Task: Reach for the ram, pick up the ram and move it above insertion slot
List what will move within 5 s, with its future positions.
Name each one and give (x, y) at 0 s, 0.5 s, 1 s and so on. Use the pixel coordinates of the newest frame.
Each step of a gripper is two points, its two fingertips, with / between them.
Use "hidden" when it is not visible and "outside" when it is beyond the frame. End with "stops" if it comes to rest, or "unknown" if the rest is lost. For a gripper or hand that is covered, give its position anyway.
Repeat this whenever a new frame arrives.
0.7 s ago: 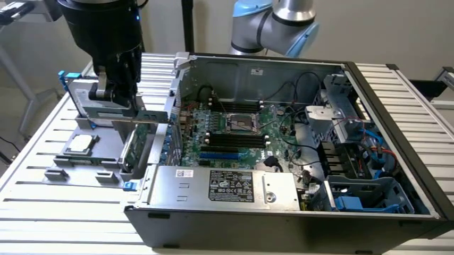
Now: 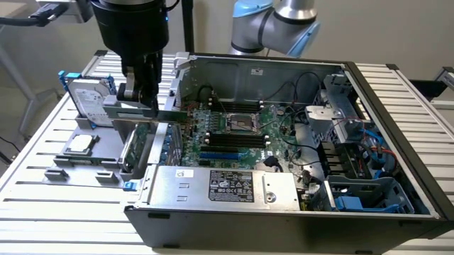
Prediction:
green RAM stick: (146, 115) (160, 115) (173, 114) (184, 110) (194, 107) (205, 103) (215, 100) (220, 94) (224, 90) (227, 87) (231, 84)
gripper: (155, 114)/(155, 115) (170, 114)/(169, 116) (184, 115)/(184, 116) (198, 114)/(198, 115) (210, 112)/(210, 113) (216, 106)/(216, 107) (222, 100)/(222, 101) (227, 94)/(227, 95) (233, 89)/(233, 90) (238, 84)/(238, 85) (241, 80)/(241, 80)

